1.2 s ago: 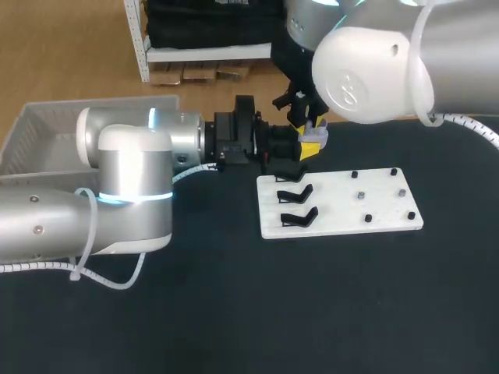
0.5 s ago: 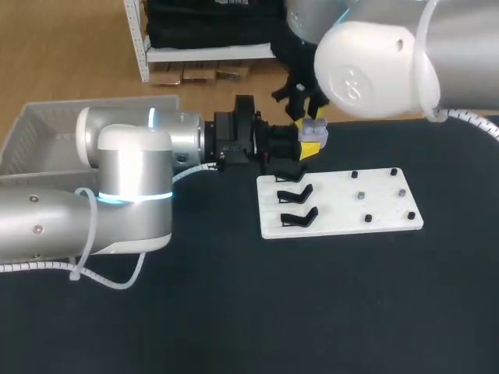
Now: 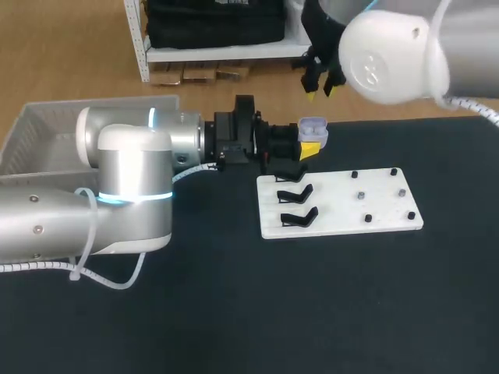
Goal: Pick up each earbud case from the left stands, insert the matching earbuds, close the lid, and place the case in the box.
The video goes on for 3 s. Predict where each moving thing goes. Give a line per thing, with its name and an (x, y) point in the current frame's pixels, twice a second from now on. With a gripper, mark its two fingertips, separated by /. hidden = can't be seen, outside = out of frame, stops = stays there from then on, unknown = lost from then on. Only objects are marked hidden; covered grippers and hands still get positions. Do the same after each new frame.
lavender earbud case: (313, 133) (313, 133) (313, 134) (313, 136) (313, 136) (251, 95) (150, 104)
robot's left gripper: (316, 137)/(318, 146) (316, 137)/(318, 146) (316, 137)/(318, 146) (316, 138)/(318, 147) (316, 137)/(318, 146) (256, 93)/(258, 103) (155, 103)/(157, 111)
robot's right gripper: (313, 98)/(327, 95) (314, 116)/(327, 113) (317, 122)/(331, 120) (317, 126)/(331, 124) (323, 104)/(344, 105) (336, 113)/(381, 121) (336, 115)/(383, 123)

